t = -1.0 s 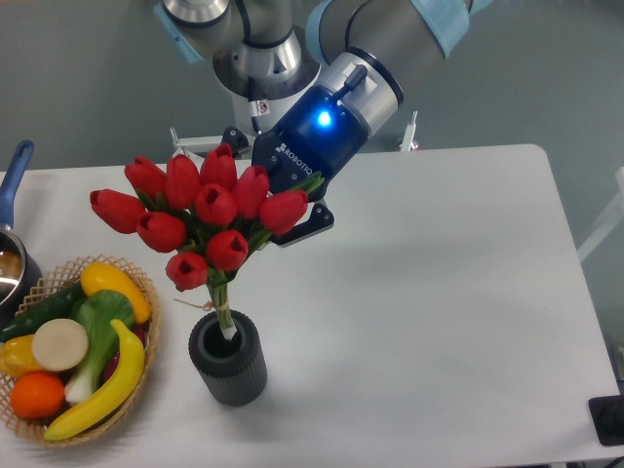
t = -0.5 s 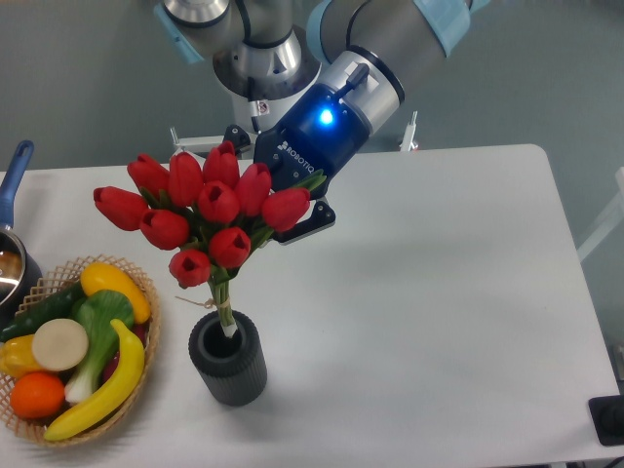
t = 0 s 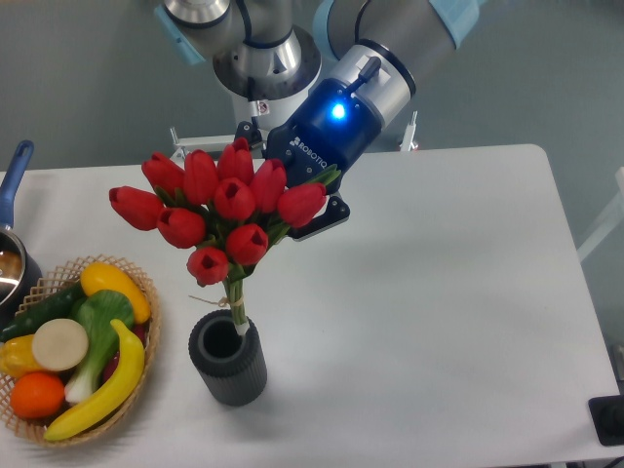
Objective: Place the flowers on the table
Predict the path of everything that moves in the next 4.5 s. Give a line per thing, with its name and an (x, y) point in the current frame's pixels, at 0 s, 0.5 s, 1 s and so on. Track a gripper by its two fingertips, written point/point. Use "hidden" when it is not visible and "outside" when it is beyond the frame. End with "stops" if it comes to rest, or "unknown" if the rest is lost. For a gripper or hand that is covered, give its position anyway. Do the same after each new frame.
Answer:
bouquet of red tulips: (220, 219) (253, 246) (302, 276) (331, 296) (341, 301) (348, 301) (345, 308) (335, 317) (339, 329) (337, 329)
gripper: (246, 256)/(217, 231) (283, 275)/(251, 255) (344, 295)/(312, 283) (375, 301)/(347, 292) (372, 298)/(349, 289) (385, 290)/(365, 280) (368, 304)/(350, 293) (354, 311)/(336, 299) (356, 314)/(331, 297) (381, 320)/(336, 292)

